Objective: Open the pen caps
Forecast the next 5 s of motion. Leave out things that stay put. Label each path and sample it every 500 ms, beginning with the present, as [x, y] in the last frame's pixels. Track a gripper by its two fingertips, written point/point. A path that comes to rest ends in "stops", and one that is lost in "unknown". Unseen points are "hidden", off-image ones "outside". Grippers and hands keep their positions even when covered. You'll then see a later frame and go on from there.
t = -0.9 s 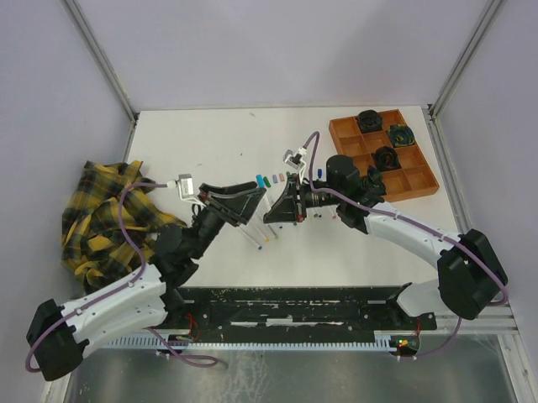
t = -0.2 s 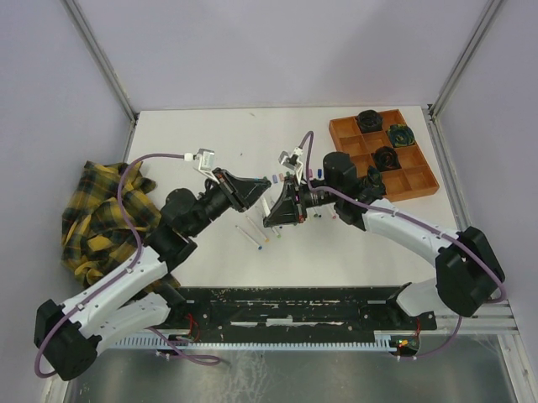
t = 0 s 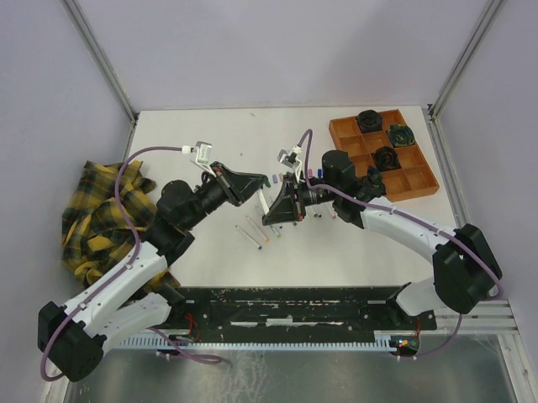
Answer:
white pen with light blue end: [264, 202] [259, 209] [255, 215] [246, 226] [237, 232] hidden hidden [241, 247] stops
robot's left gripper: [264, 175]/[264, 175] [252, 154]/[253, 154] [201, 129]/[201, 129] [198, 190]/[198, 190] [195, 202]/[196, 202] [199, 209]/[200, 208] [202, 210]/[204, 208] [200, 210]/[205, 206] [187, 183]/[202, 174] [186, 157]/[204, 156] [181, 138]/[199, 143]
robot's right gripper: [263, 221]/[263, 220] [258, 213]/[258, 213] [260, 234]/[260, 234] [253, 244]/[254, 244] [245, 251]/[245, 251] [242, 254]/[242, 253] [248, 256]/[251, 253] [248, 255]/[253, 251] [246, 243]/[251, 235] [306, 181]/[323, 153] [334, 141]/[365, 117]

